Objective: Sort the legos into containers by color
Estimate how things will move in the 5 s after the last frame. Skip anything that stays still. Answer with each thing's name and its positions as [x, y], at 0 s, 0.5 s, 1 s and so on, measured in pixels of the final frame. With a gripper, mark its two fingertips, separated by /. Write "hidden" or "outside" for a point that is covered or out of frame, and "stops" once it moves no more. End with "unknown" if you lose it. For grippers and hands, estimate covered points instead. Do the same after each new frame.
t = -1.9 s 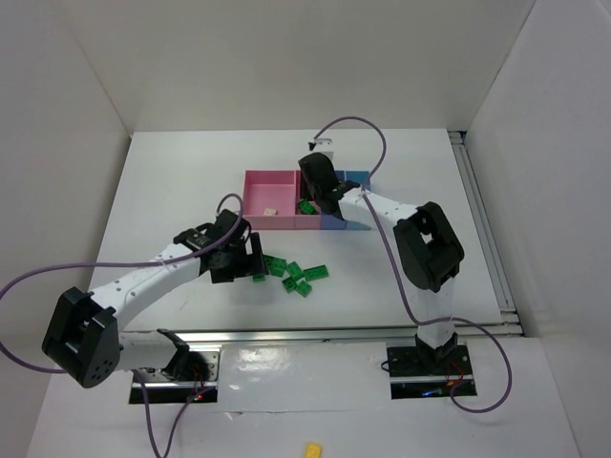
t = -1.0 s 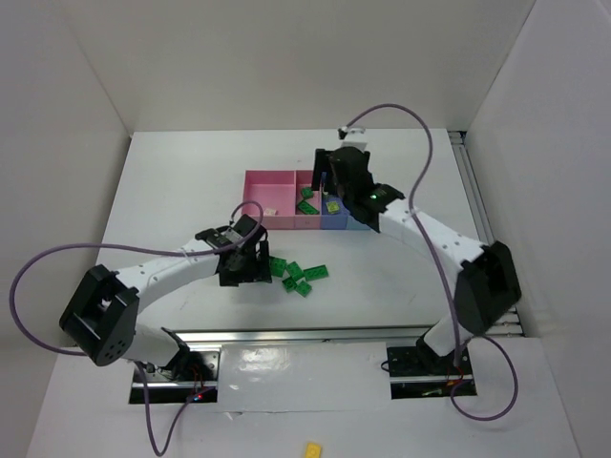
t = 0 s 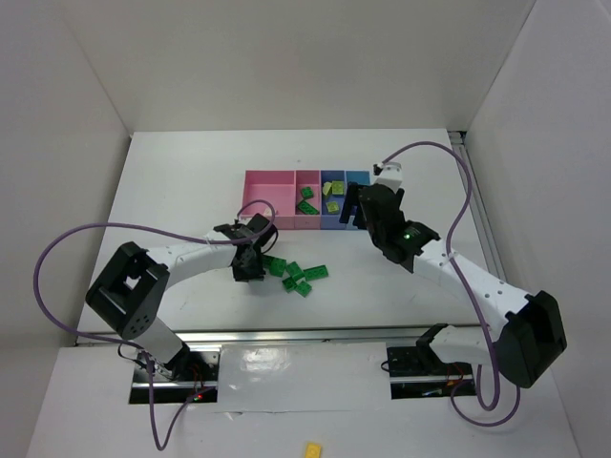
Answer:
rectangular green lego brick: [265, 260] [265, 260] [265, 260] [265, 260] [265, 260] [265, 260] hidden hidden hidden hidden [305, 198]
robot's left gripper: [248, 279]/[256, 278] [264, 234]/[271, 233] [302, 200]/[308, 199] [294, 194]/[321, 191] [274, 185]/[305, 180] [203, 207]/[233, 196] [187, 212]/[216, 200] [190, 212]/[218, 201] [198, 220]/[227, 212] [202, 223]/[232, 216] [203, 226]/[233, 220]
robot's right gripper: [346, 205]/[375, 209] [356, 205]/[385, 210] [374, 210]/[403, 217] [379, 211]/[408, 219] [331, 233]/[359, 230] [268, 253]/[292, 236] [259, 266]/[277, 247] [263, 256]/[271, 249] [296, 194]/[306, 192] [300, 191]/[322, 188] [283, 265]/[309, 252]

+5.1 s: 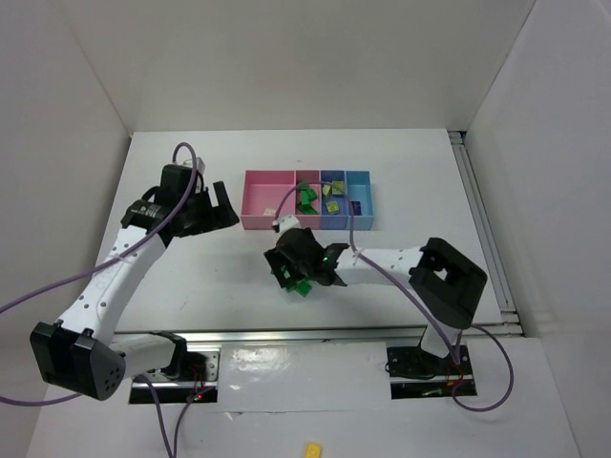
green lego brick: [279, 267] hidden hidden hidden hidden hidden hidden hidden hidden hidden [308, 196]
robot's left gripper: [203, 227]/[233, 220] [205, 228]/[235, 221] [206, 228]/[236, 221] [205, 228]/[236, 221] [205, 229]/[236, 222] [205, 229]/[236, 222] [200, 225]/[231, 218] [201, 228]/[232, 221] [195, 236]/[224, 225] [195, 235]/[223, 225] [196, 243]/[224, 233]
robot's right gripper: [280, 273]/[304, 258] [269, 272]/[290, 256] [259, 279]/[279, 261] [259, 281]/[279, 263] [259, 282]/[281, 266] [257, 285]/[281, 272] [245, 279]/[267, 267] [261, 270]/[271, 265] [305, 200]/[317, 199] [295, 184]/[319, 183] [303, 261]/[330, 261]

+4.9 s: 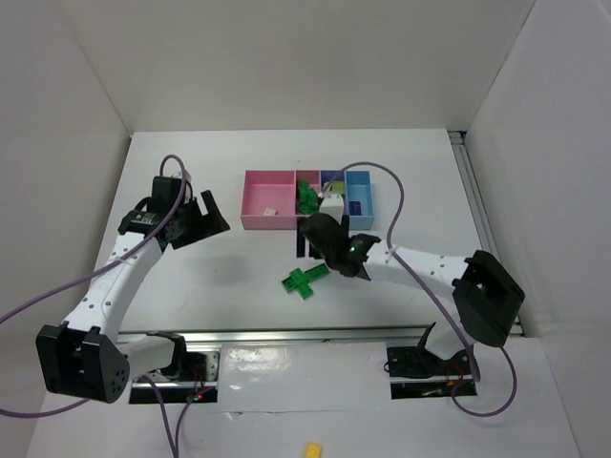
long green lego brick: [317, 273] hidden hidden [303, 262] hidden hidden hidden hidden [310, 196] stops
robot's right gripper: [302, 242]/[329, 241] [303, 271]/[328, 277] [288, 257]/[312, 263] [296, 250]/[319, 256] [289, 257]/[314, 261] [291, 255]/[302, 256] [306, 196]/[318, 197] [304, 179]/[329, 181] [285, 263]/[312, 251] [294, 299]/[316, 285] [305, 275]/[316, 271]

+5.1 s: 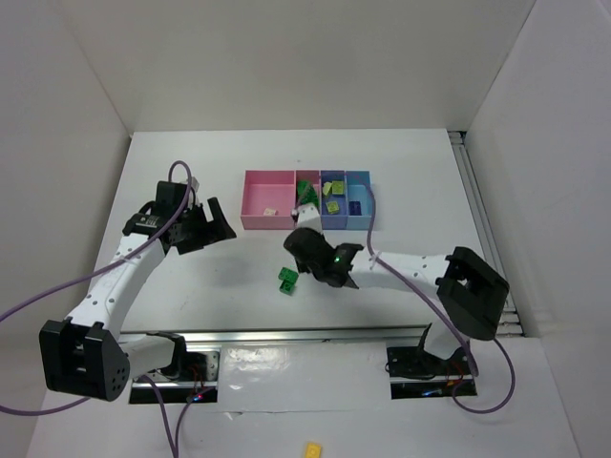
robot's right gripper: [302, 256]/[313, 252] [308, 186]/[319, 185] [304, 188]/[324, 185] [300, 192]/[311, 190] [297, 195]/[316, 192] [303, 194]/[311, 193] [292, 199]/[314, 196] [290, 229]/[316, 223] [274, 288]/[302, 283] [269, 290]/[287, 287] [276, 280]/[287, 278]

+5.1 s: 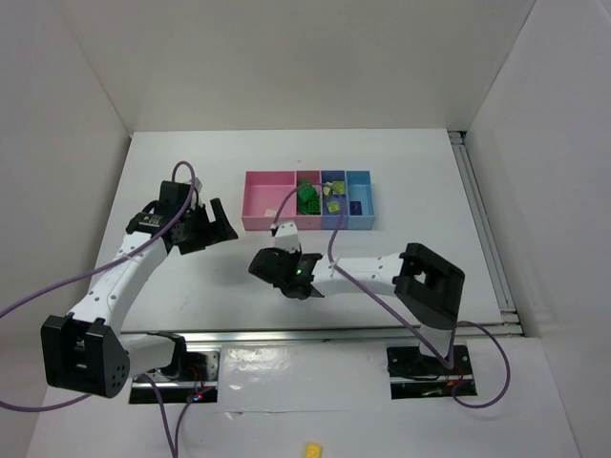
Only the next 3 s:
robot's right gripper: [282, 270]/[293, 268] [310, 180]/[322, 181] [303, 170]/[325, 171] [290, 261]/[316, 249] [281, 280]/[300, 265] [287, 246]/[296, 241] [294, 183]/[315, 180]

